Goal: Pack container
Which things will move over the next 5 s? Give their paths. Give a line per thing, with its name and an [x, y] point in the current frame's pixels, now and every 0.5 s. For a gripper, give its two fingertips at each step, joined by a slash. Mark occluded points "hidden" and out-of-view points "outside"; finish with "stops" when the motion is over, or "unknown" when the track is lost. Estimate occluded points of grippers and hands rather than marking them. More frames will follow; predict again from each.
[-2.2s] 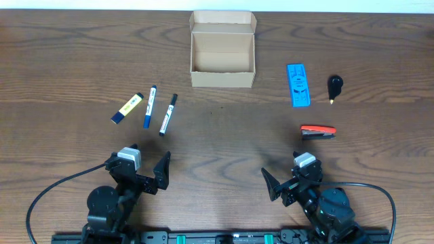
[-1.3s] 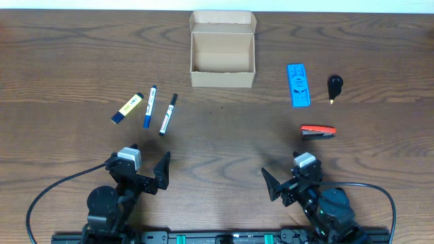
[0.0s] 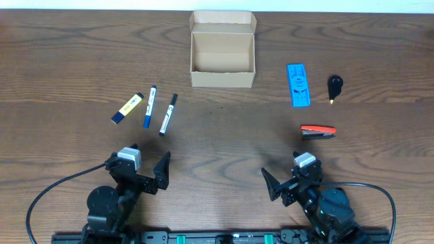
open cardboard box: [222, 52] [222, 52] [222, 52] [222, 52] [222, 52] [232, 59] [243, 67] [237, 96] [233, 104] stops
robot's right gripper: [264, 170]/[294, 155] [265, 165]/[292, 157] [252, 145]/[281, 135] [239, 68]/[272, 67] [238, 49]/[264, 50] [258, 65]/[258, 65] [278, 79]/[278, 79] [269, 111]/[269, 111] [266, 113]/[266, 113] [265, 114]/[265, 114] [251, 116]/[276, 116]

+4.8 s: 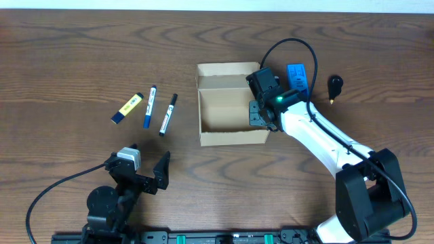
blue rectangular eraser: [298, 85] [298, 85] [298, 85] [298, 85] [298, 85] [298, 85] [298, 87] [299, 87] [301, 66] [260, 89] [227, 108]
robot's right gripper: [259, 115]/[270, 115] [253, 104]/[284, 105] [295, 109]/[334, 110] [298, 89]/[334, 88] [288, 83]/[318, 81] [283, 86]/[311, 84] [285, 86]/[303, 85] [292, 88]/[306, 88] [280, 68]/[296, 63] [228, 109]/[236, 94] [224, 114]/[227, 99]

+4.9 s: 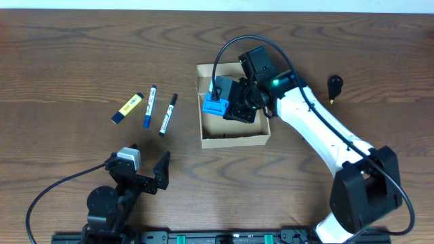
blue rectangular eraser: [228, 108] [225, 104] [225, 107] [226, 116] stops
robot's right gripper: [225, 115]/[229, 100] [222, 112]/[224, 97] [222, 116]/[224, 101] [222, 122]/[224, 100] [228, 120]/[237, 95] [248, 133]/[266, 113] [270, 101]/[295, 88] [292, 94]/[314, 88] [309, 114]/[338, 119] [311, 111]/[334, 133] [319, 118]/[330, 146]

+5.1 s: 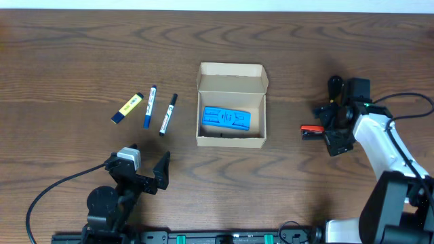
red and black stapler: [318, 132] [319, 134] [319, 136] [323, 134] [308, 90] [227, 100] [227, 118] [226, 127] [224, 130] [224, 133] [224, 136]
robot's right gripper: [319, 119]/[329, 147] [315, 125]/[324, 151] [318, 131]/[323, 144] [323, 132]/[326, 138] [288, 79]/[295, 81] [220, 104]/[224, 97] [225, 126]/[224, 119] [225, 129]/[224, 123] [225, 132]/[224, 121] [223, 131]/[222, 116] [222, 106]/[228, 86]

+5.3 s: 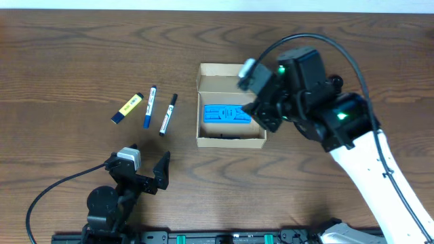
robot's left gripper: [136, 145]/[167, 153] [136, 145]/[167, 153] [136, 145]/[167, 153] [147, 149]/[175, 159] [113, 140]/[151, 143] [116, 103]/[153, 109] [108, 93]/[143, 102] [97, 98]/[128, 106] [109, 101]/[137, 109] [116, 104]/[138, 111] [124, 107]/[133, 109]
robot's right gripper: [244, 109]/[258, 92] [271, 140]/[295, 123] [275, 157]/[307, 131] stops

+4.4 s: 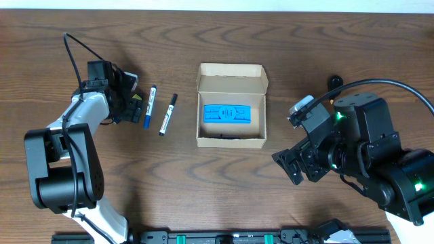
yellow highlighter: [127, 108] [128, 109] [125, 91] [176, 97] [220, 117] [230, 119] [237, 114] [246, 117] [250, 119] [252, 121] [254, 123]
robot's left gripper: [114, 104]/[138, 111] [123, 107]/[133, 110] [121, 100]/[125, 100] [178, 83]/[181, 86] [226, 121]/[226, 126] [224, 117]/[224, 121] [237, 103]/[239, 106] [247, 109]/[251, 109] [252, 116]/[255, 116] [254, 114]/[258, 113] [252, 114]/[269, 113]

